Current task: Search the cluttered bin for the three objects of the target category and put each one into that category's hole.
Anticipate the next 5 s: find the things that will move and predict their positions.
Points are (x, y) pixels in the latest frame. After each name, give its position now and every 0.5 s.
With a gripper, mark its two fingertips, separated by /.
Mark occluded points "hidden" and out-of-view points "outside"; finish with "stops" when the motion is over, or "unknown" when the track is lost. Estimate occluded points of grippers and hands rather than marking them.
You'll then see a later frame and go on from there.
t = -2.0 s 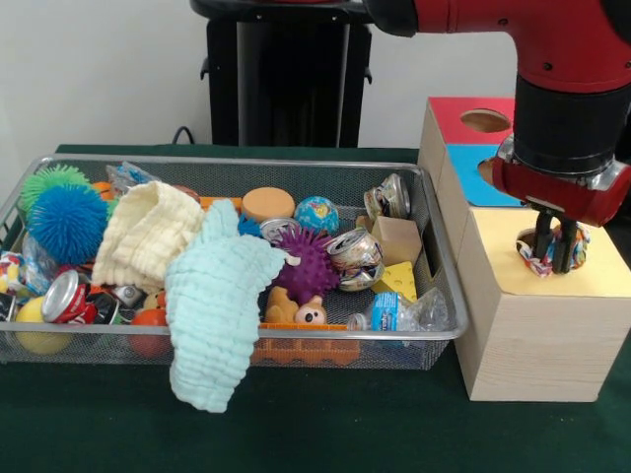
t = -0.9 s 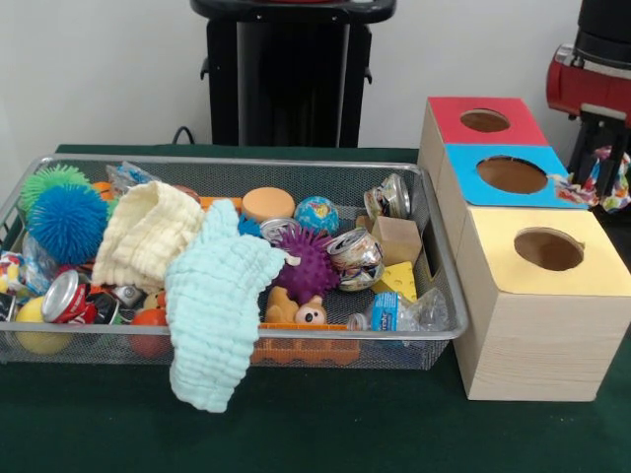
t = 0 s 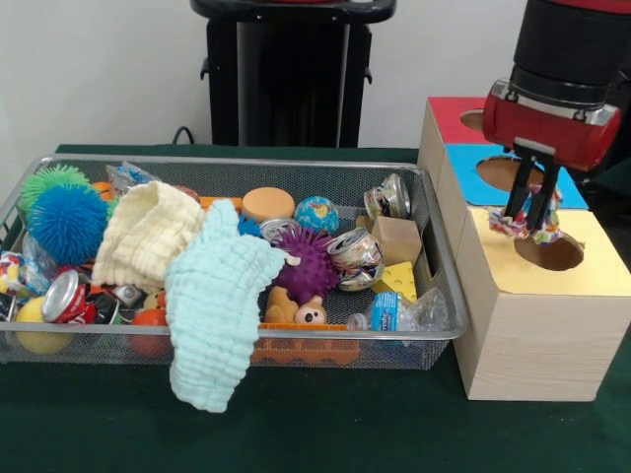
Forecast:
crumpled colorful wrapper: (528, 217) (519, 233) (540, 227) (576, 223) (563, 243) (550, 249) (548, 266) hidden hidden hidden hidden
gripper: (515, 221)/(515, 221) (501, 241)/(501, 241) (528, 233)/(528, 233) (577, 223)/(577, 223) (545, 255)/(545, 255) (525, 271)/(525, 271) (514, 303)/(513, 303) (529, 312)/(508, 304) stops

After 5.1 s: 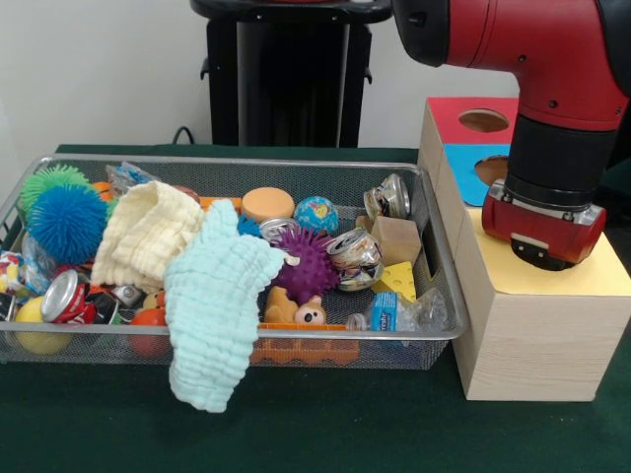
gripper: (527, 312)/(505, 304) (532, 311)/(506, 302) (533, 310)/(506, 300) (534, 306)/(506, 296) (511, 297)/(511, 297) (517, 293)/(517, 293) (519, 292)/(519, 292) (520, 283)/(520, 283) (527, 261)/(527, 261) (536, 237)/(536, 237) (538, 224)/(538, 224)

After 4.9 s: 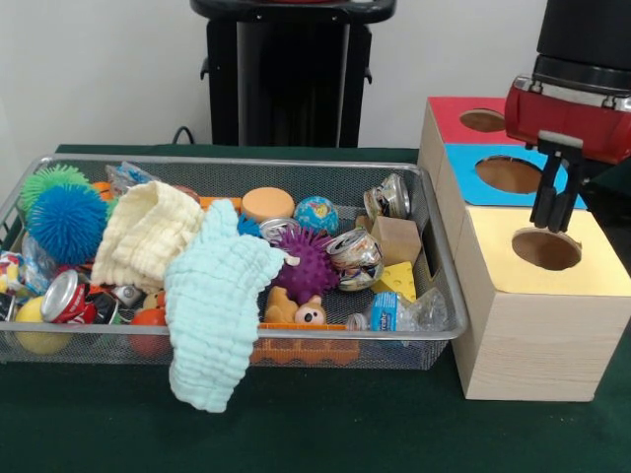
gripper: (539, 226)/(539, 226) (510, 213)/(510, 213) (386, 176)/(386, 176) (333, 142)/(333, 142) (341, 142)/(341, 142) (305, 148)/(305, 148) (251, 141)/(251, 141) (245, 130)/(245, 130) (194, 150)/(194, 150) (141, 163)/(141, 163) (104, 168)/(104, 168)

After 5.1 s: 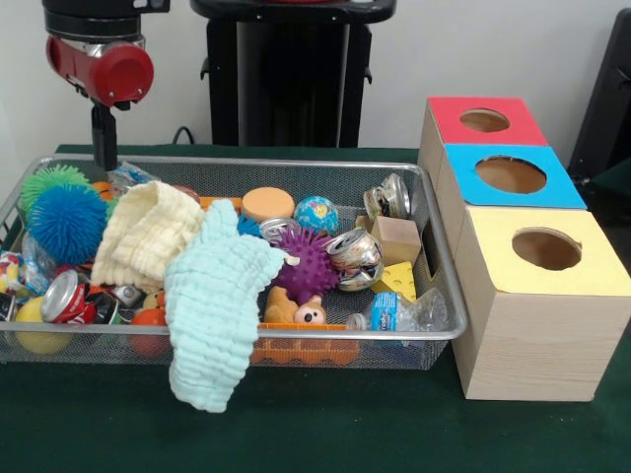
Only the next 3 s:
gripper: (97, 166)/(97, 166) (74, 155)/(74, 155) (40, 165)/(40, 165) (70, 170)/(70, 170) (129, 206)/(129, 206) (124, 204)/(124, 204) (102, 188)/(102, 188)

